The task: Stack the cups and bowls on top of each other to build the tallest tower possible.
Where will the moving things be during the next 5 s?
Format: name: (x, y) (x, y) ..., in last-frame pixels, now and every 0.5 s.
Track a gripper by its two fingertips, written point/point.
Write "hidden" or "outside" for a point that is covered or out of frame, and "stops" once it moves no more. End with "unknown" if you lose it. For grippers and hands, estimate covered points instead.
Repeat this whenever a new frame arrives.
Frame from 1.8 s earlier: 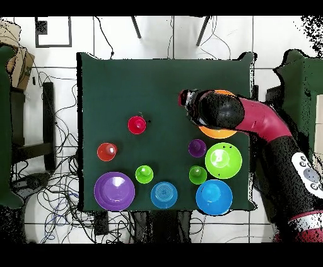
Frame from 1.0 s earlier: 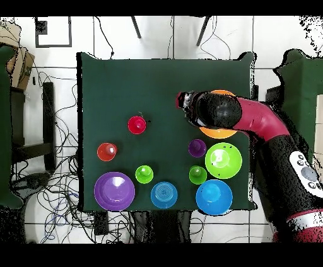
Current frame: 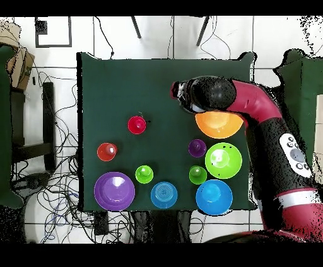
gripper: (175, 89)/(185, 91) (169, 81)/(179, 83) (171, 78)/(180, 80) (172, 76)/(182, 78) (172, 72)/(182, 74) (178, 56)/(188, 59) (177, 54)/(187, 57) (171, 55)/(181, 57) (160, 71)/(170, 72) (155, 79)/(165, 79) (156, 79)/(166, 80)

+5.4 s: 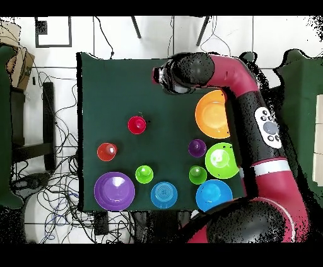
gripper: (158, 77)/(168, 78) (161, 64)/(171, 65) (155, 57)/(165, 57) (159, 54)/(169, 54) (157, 56)/(167, 56) (134, 64)/(144, 61) (110, 78)/(120, 74) (109, 86)/(119, 82) (113, 84)/(123, 80) (117, 84)/(127, 81) (118, 85)/(128, 82)

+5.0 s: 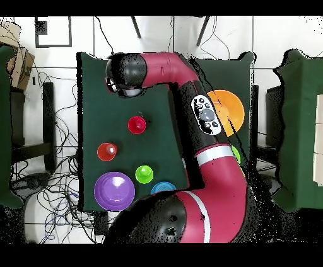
gripper: (118, 86)/(128, 82) (118, 86)/(128, 83) (120, 85)/(131, 82) (120, 86)/(130, 83) (120, 89)/(130, 85) (123, 91)/(132, 84) (118, 95)/(126, 87) (113, 98)/(120, 90) (119, 101)/(126, 93) (125, 96)/(131, 87) (123, 89)/(127, 80)

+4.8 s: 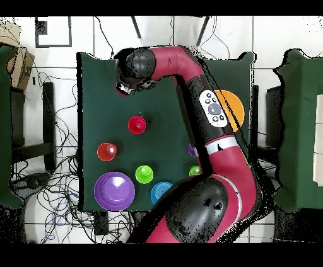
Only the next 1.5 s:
gripper: (124, 91)/(129, 82) (125, 90)/(129, 81) (140, 90)/(145, 79) (143, 88)/(148, 77)

